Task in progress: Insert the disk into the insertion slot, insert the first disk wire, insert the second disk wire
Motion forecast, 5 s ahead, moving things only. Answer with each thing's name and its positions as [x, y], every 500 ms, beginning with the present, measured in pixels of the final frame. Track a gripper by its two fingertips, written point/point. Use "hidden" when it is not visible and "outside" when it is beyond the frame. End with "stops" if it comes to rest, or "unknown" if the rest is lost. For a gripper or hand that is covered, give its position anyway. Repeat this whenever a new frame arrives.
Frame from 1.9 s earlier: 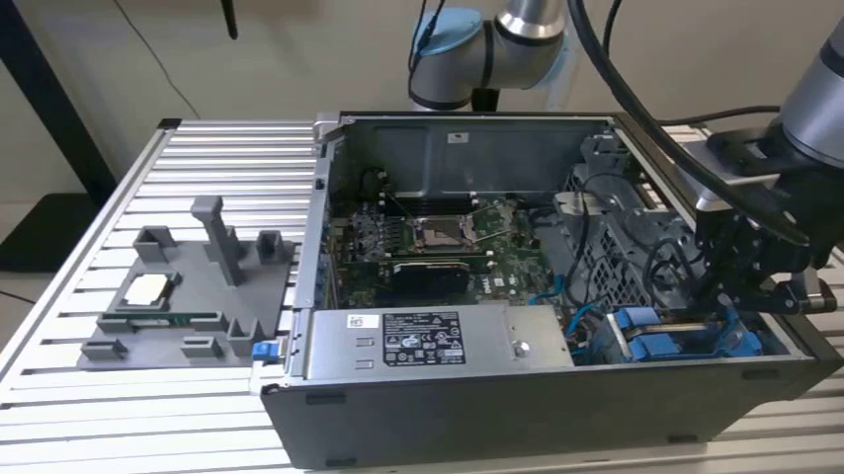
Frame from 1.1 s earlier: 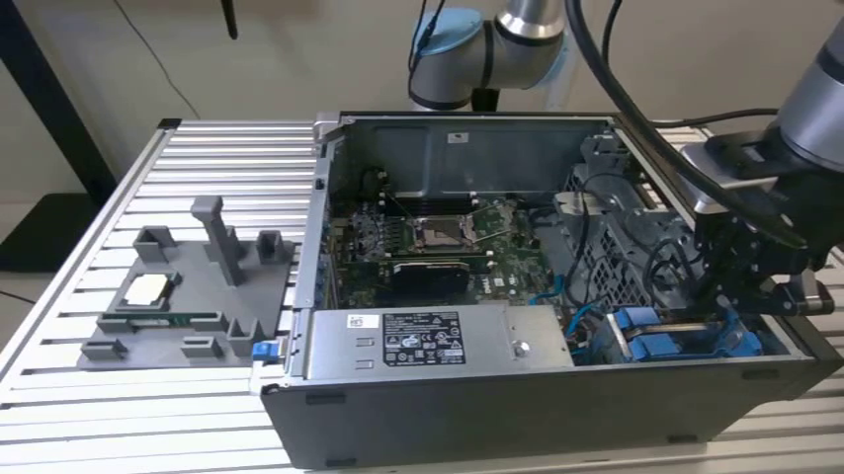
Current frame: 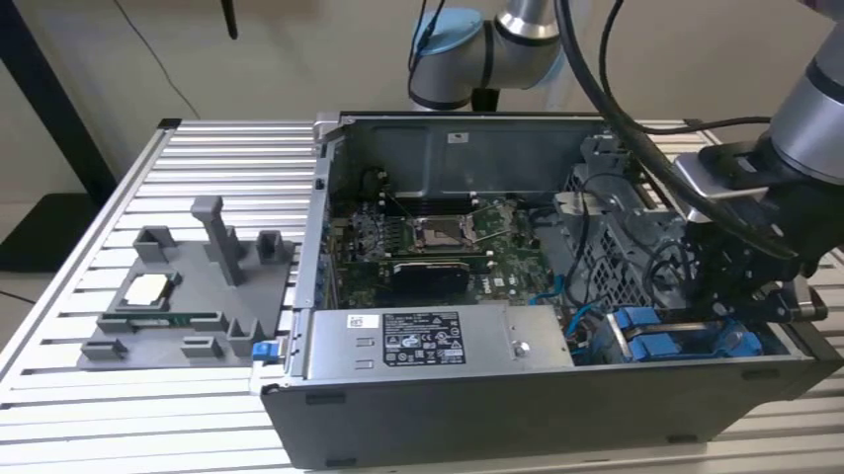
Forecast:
black disk cable: [666, 270] [668, 268] [672, 267] [676, 266] stops
gripper: [697, 302]/[704, 314] [700, 295]/[710, 311] [707, 286]/[717, 303] [713, 278]/[724, 294] [719, 272]/[730, 289] stops

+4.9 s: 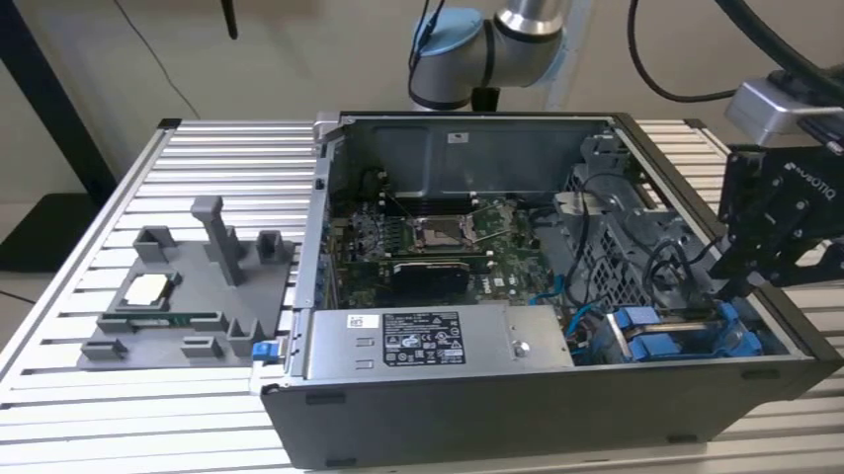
gripper: [721, 276]/[733, 292] [728, 267]/[741, 283] [731, 261]/[744, 277] [736, 256]/[749, 271] [740, 251]/[753, 265] [745, 246]/[757, 261] stops

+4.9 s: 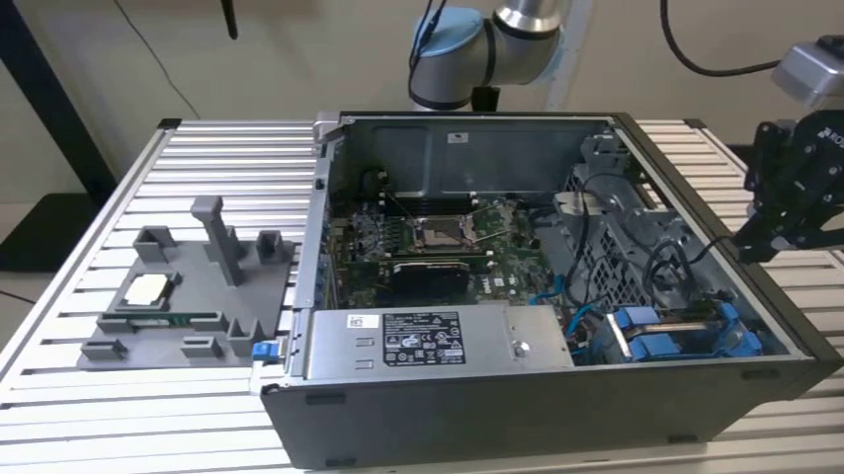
black disk cable: [690, 259] [688, 259] [686, 258] [680, 255] [674, 253] [666, 252] [658, 254] [654, 256] stops
gripper: [743, 243]/[754, 258] [742, 247]/[750, 257] [739, 246]/[744, 253] [743, 240]/[747, 245] [733, 239]/[737, 244] [711, 241]/[714, 246] [687, 242]/[690, 247] [672, 248]/[675, 253] stops

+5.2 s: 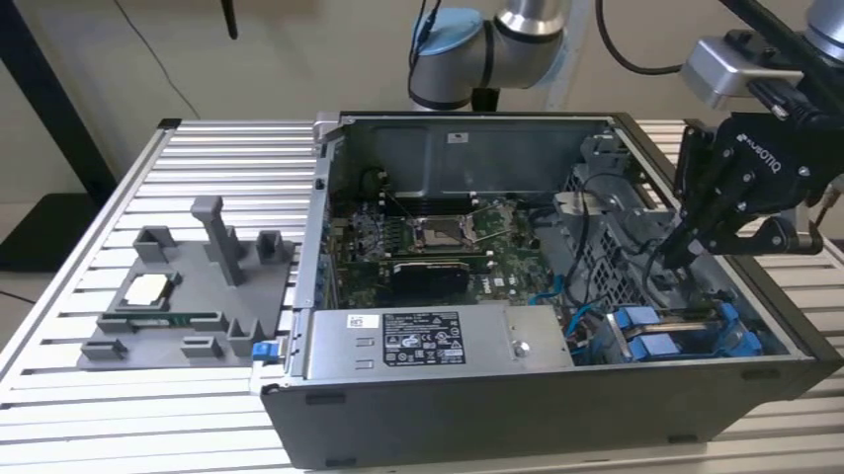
gripper: [671, 255]/[674, 260] [668, 260]/[672, 265] [668, 260]/[671, 266] [668, 260]/[671, 266] [667, 262]/[670, 268] [664, 267]/[667, 272] [665, 273]/[668, 279] [671, 287]/[674, 293] [674, 295]/[677, 300] stops

